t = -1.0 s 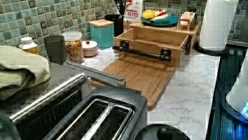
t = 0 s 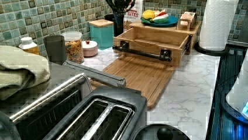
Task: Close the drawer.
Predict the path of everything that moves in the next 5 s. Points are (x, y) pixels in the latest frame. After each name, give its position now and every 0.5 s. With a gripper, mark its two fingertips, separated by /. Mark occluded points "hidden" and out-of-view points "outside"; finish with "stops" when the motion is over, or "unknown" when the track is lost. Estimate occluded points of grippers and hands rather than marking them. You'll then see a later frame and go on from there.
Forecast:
wooden drawer with black handle: (150, 46) (150, 46) (150, 46) (150, 46) (151, 45) (152, 45) (154, 42) (158, 40) (160, 38) stops
black robot gripper: (118, 28)/(121, 27) (124, 40)/(126, 40) (122, 50)/(125, 50) (127, 60)/(130, 60) (131, 60)/(134, 60) (136, 57)/(139, 57) (140, 54)/(143, 54) (147, 48)/(149, 48) (151, 44)/(153, 44) stops

